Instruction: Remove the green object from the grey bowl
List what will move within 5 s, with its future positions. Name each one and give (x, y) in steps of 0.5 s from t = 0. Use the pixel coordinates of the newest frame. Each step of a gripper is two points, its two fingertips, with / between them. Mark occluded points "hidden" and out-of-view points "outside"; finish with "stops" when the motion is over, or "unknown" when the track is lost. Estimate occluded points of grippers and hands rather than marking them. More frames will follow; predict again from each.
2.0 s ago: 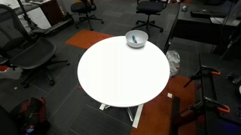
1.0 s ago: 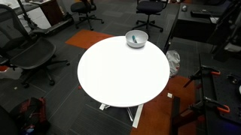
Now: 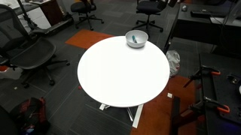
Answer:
gripper: (170, 6)/(160, 8) (159, 3)/(146, 5) (153, 6)/(139, 8) (151, 9)/(137, 11) (151, 13)/(138, 15) (149, 17)/(137, 19) (147, 22)/(135, 24) (147, 23)/(135, 25) (148, 28)/(136, 30) (146, 30)/(135, 33) (146, 32)/(135, 34)

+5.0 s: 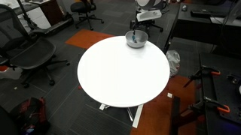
gripper: (146, 32)/(135, 34) (144, 34)/(133, 36) (143, 36)/(132, 38) (142, 38)/(131, 40) (140, 40)/(132, 41) (137, 41)/(135, 42) (137, 41)/(135, 41) (136, 37)/(134, 37) (136, 33)/(133, 34) (135, 33)/(133, 34) (134, 39)/(132, 40)

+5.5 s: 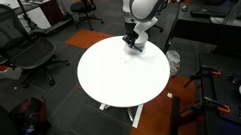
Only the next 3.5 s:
green marker: (136, 47) (136, 50) (136, 53) (133, 57) (131, 60) (134, 59) (132, 61) (133, 59)
gripper: (133, 46)/(131, 47) (133, 49)/(132, 50) (133, 52)/(132, 53) (134, 54)/(132, 56) (136, 50)/(128, 56) (134, 42)/(126, 49) (136, 30)/(127, 38) (141, 23)/(132, 32)

